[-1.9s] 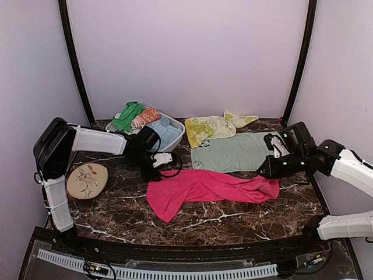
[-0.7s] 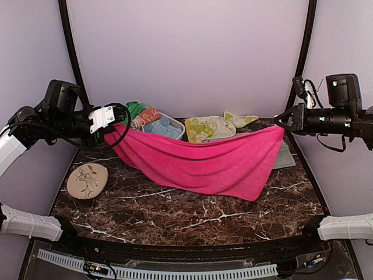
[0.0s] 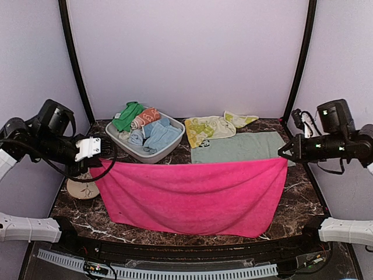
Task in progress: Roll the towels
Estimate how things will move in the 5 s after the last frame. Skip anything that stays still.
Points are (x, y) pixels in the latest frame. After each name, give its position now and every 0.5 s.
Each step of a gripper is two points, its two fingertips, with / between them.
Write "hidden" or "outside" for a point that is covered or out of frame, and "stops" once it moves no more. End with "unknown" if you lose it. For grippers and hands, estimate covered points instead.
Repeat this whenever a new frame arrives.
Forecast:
pink towel: (190, 196) (196, 205) (192, 196) (191, 193) (191, 189) (192, 197) (192, 203) stops
robot's left gripper: (101, 163)/(101, 164) (120, 175)/(120, 176) (125, 156)/(125, 157) (127, 152)/(127, 153) (125, 152)/(125, 152) (119, 167)/(119, 167) (119, 178)/(119, 179) (115, 186)/(116, 197) (119, 179)/(120, 191) (123, 188)/(124, 197) (116, 193)/(116, 203)
robot's right gripper: (278, 153)/(278, 153) (256, 164)/(256, 164) (254, 159)/(254, 159) (254, 156)/(254, 156) (255, 155)/(255, 155) (258, 173)/(258, 173) (264, 189)/(265, 189) (263, 205)/(268, 206) (256, 186)/(265, 188) (253, 204)/(260, 205) (254, 194)/(260, 195)

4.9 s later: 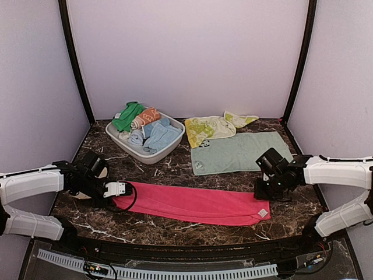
pink towel: (192, 204) (192, 204) (191, 205) (190, 205) (190, 205) (189, 205) (188, 204) (188, 204) (187, 202) (193, 183) (193, 171)
robot's left gripper: (115, 195)/(116, 204) (131, 186)/(132, 194) (128, 185)/(129, 197) (123, 185)/(123, 195) (120, 189)/(120, 195) (119, 193)/(119, 193) (118, 187)/(118, 188) (118, 186)/(118, 187) (119, 174)/(119, 174) (117, 143)/(117, 143) (101, 138)/(101, 139)
robot's right gripper: (254, 195)/(260, 196) (248, 193)/(253, 194) (238, 183)/(248, 184) (257, 207)/(269, 206) (260, 213)/(271, 211) (255, 214)/(267, 212) (255, 217)/(265, 214) (257, 217)/(259, 217) (256, 191)/(256, 191) (263, 147)/(263, 147) (282, 148)/(282, 148)

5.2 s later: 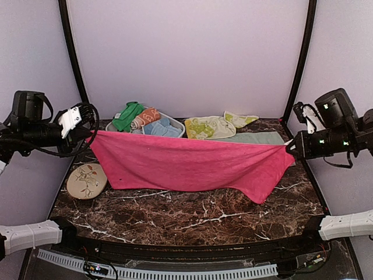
pink towel: (192, 164) (188, 194) (191, 192) (192, 189) (191, 194) (191, 199) (191, 203) stops
robot's left gripper: (91, 132)/(92, 133) (97, 153)/(97, 154) (114, 157)/(114, 158) (120, 151)/(120, 151) (121, 151)/(121, 152) (117, 173)/(117, 173) (117, 182)/(117, 182) (114, 193)/(114, 194) (115, 199)/(115, 200) (116, 206)/(116, 213) (115, 193)/(115, 204)
robot's right gripper: (286, 149)/(286, 149) (277, 164)/(278, 164) (257, 157)/(257, 157) (256, 152)/(256, 152) (253, 158)/(254, 158) (260, 185)/(261, 185) (266, 201)/(266, 201) (263, 205)/(264, 205) (266, 211)/(267, 211) (268, 215)/(269, 215) (259, 209)/(273, 206)

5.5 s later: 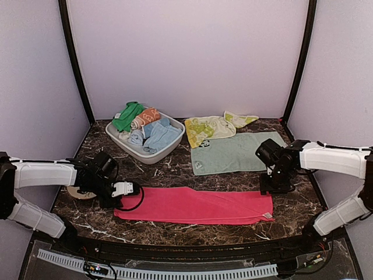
pink towel: (192, 206) (191, 205) (190, 202) (190, 200) (190, 199) (190, 199) (190, 199) (199, 197) (216, 194) (200, 193) (186, 193)
robot's left gripper: (121, 198)/(122, 206) (118, 193)/(119, 201) (112, 194)/(113, 205) (124, 182)/(126, 190) (121, 181)/(123, 190) (121, 177)/(124, 187) (120, 180)/(123, 190) (123, 191)/(124, 202) (126, 192)/(127, 204) (115, 182)/(118, 192) (110, 183)/(114, 193)
robot's right gripper: (261, 192)/(274, 193) (262, 193)/(264, 193) (262, 183)/(269, 184) (253, 184)/(261, 185) (258, 181)/(264, 182) (255, 183)/(262, 185) (256, 188)/(257, 188) (266, 176)/(267, 176) (283, 173)/(283, 173) (236, 165)/(237, 166) (176, 168)/(177, 168)

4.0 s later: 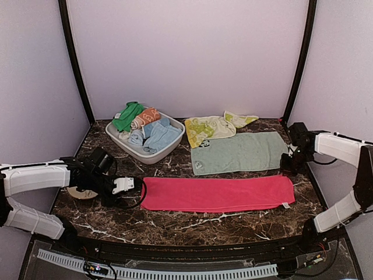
pink towel: (217, 194) (201, 193) (186, 193) (182, 193) (178, 194) (177, 194) stops
robot's left gripper: (126, 193)/(127, 205) (115, 182)/(118, 192) (111, 183)/(114, 193) (109, 184)/(112, 194) (109, 184)/(112, 195) (112, 174)/(115, 185) (127, 174)/(129, 185) (128, 169)/(130, 180) (121, 170)/(124, 180) (117, 171)/(120, 183) (118, 173)/(121, 184)
robot's right gripper: (283, 174)/(283, 174) (240, 166)/(241, 166) (180, 166)/(180, 167) (158, 169)/(158, 169) (147, 174)/(151, 176) (142, 169)/(151, 174) (172, 180)/(183, 184) (164, 188)/(174, 192) (159, 190)/(168, 194) (143, 187)/(151, 191) (164, 183)/(174, 186)

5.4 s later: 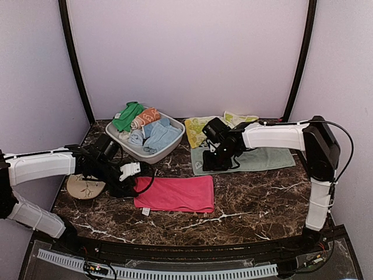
pink towel: (174, 194) (174, 194) (174, 194) (174, 194) (183, 195) (189, 195) (189, 196) (189, 199) (189, 202) (188, 203) (185, 201)
robot's left gripper: (135, 184)/(137, 195) (133, 183)/(135, 194) (129, 180)/(132, 191) (128, 179)/(130, 191) (127, 179)/(129, 191) (145, 173)/(147, 185) (159, 193)/(159, 202) (144, 185)/(144, 196) (158, 184)/(158, 193) (161, 174)/(163, 182) (157, 142)/(161, 157)
robot's right gripper: (203, 170)/(212, 170) (203, 179)/(211, 178) (205, 182)/(212, 181) (208, 183)/(208, 183) (225, 192)/(225, 192) (223, 182)/(227, 182) (222, 193)/(224, 193) (218, 205)/(220, 205) (214, 196)/(215, 196) (206, 222)/(206, 221) (198, 187)/(201, 188)

